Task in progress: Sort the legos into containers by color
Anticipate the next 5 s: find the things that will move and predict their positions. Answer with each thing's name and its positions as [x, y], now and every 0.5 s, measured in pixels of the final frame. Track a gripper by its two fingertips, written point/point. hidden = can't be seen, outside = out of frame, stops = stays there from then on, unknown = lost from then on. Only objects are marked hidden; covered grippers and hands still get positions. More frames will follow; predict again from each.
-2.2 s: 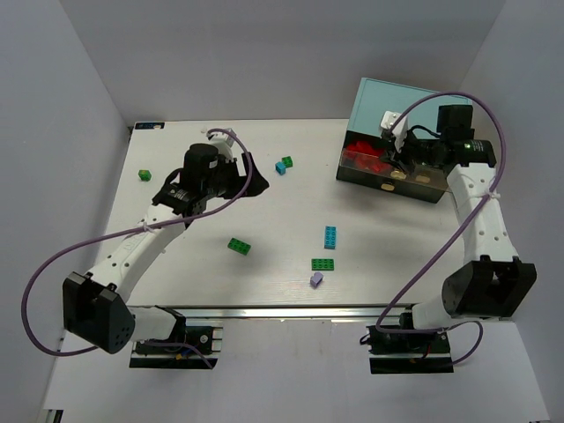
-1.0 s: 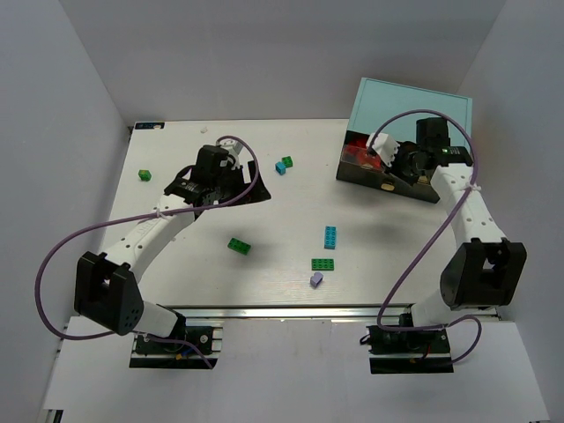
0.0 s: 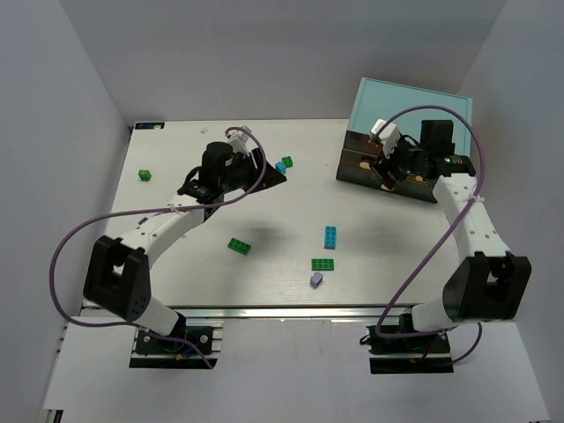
robot's left gripper: [277, 181]/[285, 178] [323, 176]/[329, 170] [350, 169]/[355, 162] [359, 162]/[364, 154] [360, 163]/[364, 155] [355, 171]/[362, 161] [355, 173]/[363, 161] [357, 173]/[365, 162] [362, 171]/[368, 160] [366, 166]/[369, 160] [363, 174]/[365, 169]
robot's right gripper: [372, 175]/[385, 157] [364, 161]/[380, 154] [388, 136]/[388, 136] [401, 128]/[401, 128] [406, 127]/[406, 127] [406, 127]/[406, 127] [407, 127]/[407, 127] [406, 129]/[406, 129] stops

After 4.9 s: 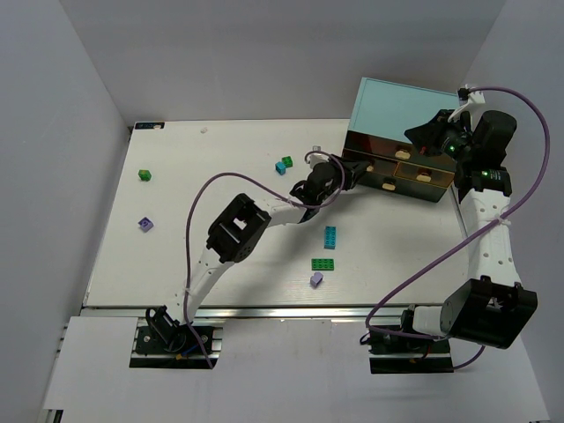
small translucent drawer with gold knob: [369, 161] [363, 172] stops
robot's left gripper: [365, 169]/[367, 163] [357, 182]/[360, 177] [349, 192]/[356, 176] [305, 197]/[319, 181] [231, 178]/[257, 165] [217, 211]/[244, 200] [212, 216]/[238, 205] [212, 220]/[238, 208] [214, 218]/[240, 206] [222, 217]/[247, 206] [227, 215]/[251, 204]
robot's right gripper: [407, 131]/[407, 131] [405, 133]/[405, 133] [378, 165]/[389, 150] [358, 200]/[359, 180] [339, 239]/[328, 218] [342, 239]/[325, 224] [337, 244]/[320, 232] [334, 246]/[325, 240] [298, 176]/[297, 165] [335, 160]/[341, 151] [349, 156]/[352, 147]

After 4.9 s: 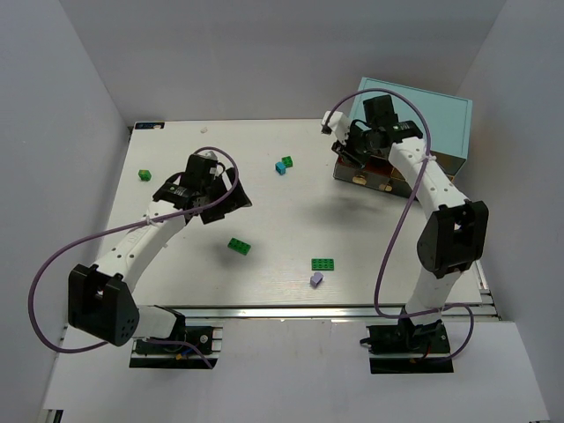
small blue brick: [280, 167] [280, 167] [280, 167] [280, 167] [280, 167] [279, 172] [277, 179] [308, 162] [351, 152] [358, 152] [354, 158]
robot's left gripper: [225, 215]/[250, 204] [229, 215]/[253, 204] [242, 204]/[263, 193] [268, 176]/[284, 167] [270, 177]/[286, 166] [277, 171]/[284, 166] [276, 177]/[280, 174] [305, 156]/[308, 153] [352, 154]/[355, 152] [355, 153]/[357, 150] [354, 154]/[359, 147]
robot's right gripper: [345, 161]/[349, 151] [352, 157]/[355, 147] [351, 160]/[357, 147] [348, 138]/[363, 122] [349, 149]/[366, 133] [351, 151]/[368, 136] [352, 153]/[368, 137] [356, 153]/[372, 140] [368, 150]/[385, 138] [371, 151]/[389, 140] [372, 151]/[391, 139]

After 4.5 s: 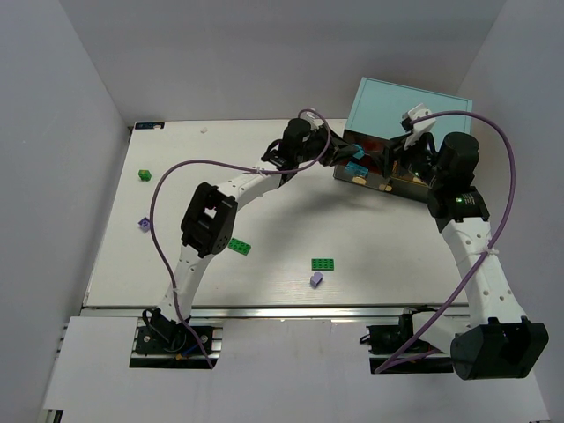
small translucent drawer with gold knob: [363, 172] [363, 172] [363, 172] [363, 172] [363, 172] [363, 171] hidden hidden [368, 161] stops
small blue brick: [359, 152] [353, 158] [347, 165] [344, 169] [344, 169] hidden hidden hidden hidden hidden hidden
robot's left gripper: [354, 154]/[358, 150] [353, 152]/[357, 147] [291, 142]/[293, 140] [230, 189]/[249, 176] [216, 213]/[239, 200] [216, 213]/[238, 200] [215, 213]/[238, 200] stops
robot's right gripper: [372, 151]/[390, 140] [372, 151]/[391, 139] [364, 155]/[366, 153] [355, 177]/[357, 174] [354, 190]/[354, 190] [360, 180]/[360, 180] [366, 171]/[366, 171] [363, 175]/[363, 174] [363, 180]/[377, 171] [393, 201]/[414, 210] [408, 186]/[425, 203]

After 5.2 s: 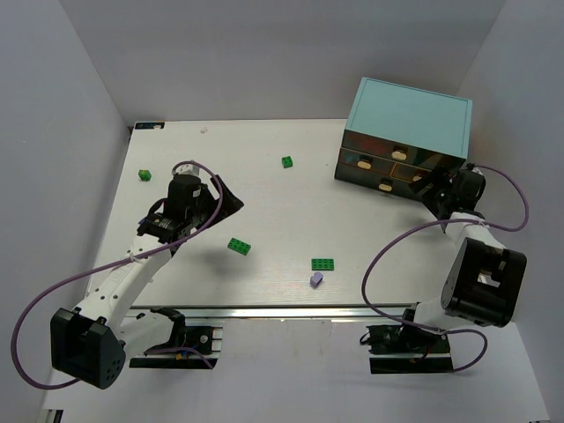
small translucent drawer with gold knob: [422, 177] [423, 177] [423, 176] [421, 187] [420, 192] stops
long green brick: [323, 264] [323, 264] [323, 264] [323, 264] [323, 264] [323, 264] [323, 264] [323, 264] [323, 264] [322, 260] [345, 190]
robot's left gripper: [219, 216]/[241, 203] [219, 216]/[241, 204] [220, 216]/[242, 204] [220, 216]/[242, 203] [223, 216]/[244, 203] [224, 218]/[245, 205] [220, 225]/[242, 211] [214, 234]/[235, 218] [210, 237]/[232, 220] [210, 240]/[232, 223] [220, 254]/[241, 237]
robot's right gripper: [412, 184]/[427, 201] [417, 171]/[429, 186] [418, 174]/[425, 182] [415, 188]/[422, 196] [403, 196]/[417, 214] [371, 211]/[379, 212] [349, 250]/[349, 225] [340, 272]/[332, 248] [328, 275]/[323, 256] [324, 262]/[323, 253] [340, 197]/[343, 188]

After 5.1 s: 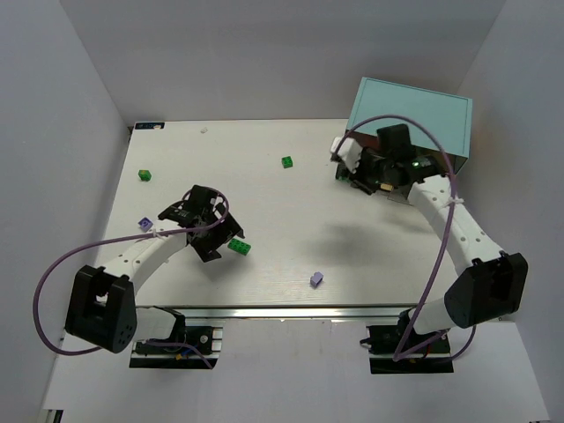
long green brick: [349, 177] hidden [420, 189] stops
long green brick: [239, 246] [239, 246] [239, 246] [240, 244] [244, 239] [248, 234] [276, 195] [347, 157] [394, 158] [399, 158] [402, 165]
robot's left gripper: [221, 255]/[242, 237] [227, 256]/[248, 238] [227, 256]/[248, 238] [226, 259]/[247, 241] [231, 253]/[248, 238] [236, 255]/[243, 249] [278, 192]/[285, 188] [353, 154]/[358, 152] [397, 162]/[402, 163] [399, 155]/[405, 157] [401, 167]/[407, 169]
robot's right gripper: [352, 184]/[355, 175] [421, 167]/[427, 158] [424, 185]/[433, 172] [408, 175]/[421, 157] [377, 194]/[390, 176] [374, 193]/[388, 175] [380, 169]/[388, 164] [412, 143]/[412, 143] [422, 140]/[422, 140] [426, 139]/[426, 139] [427, 140]/[427, 140]

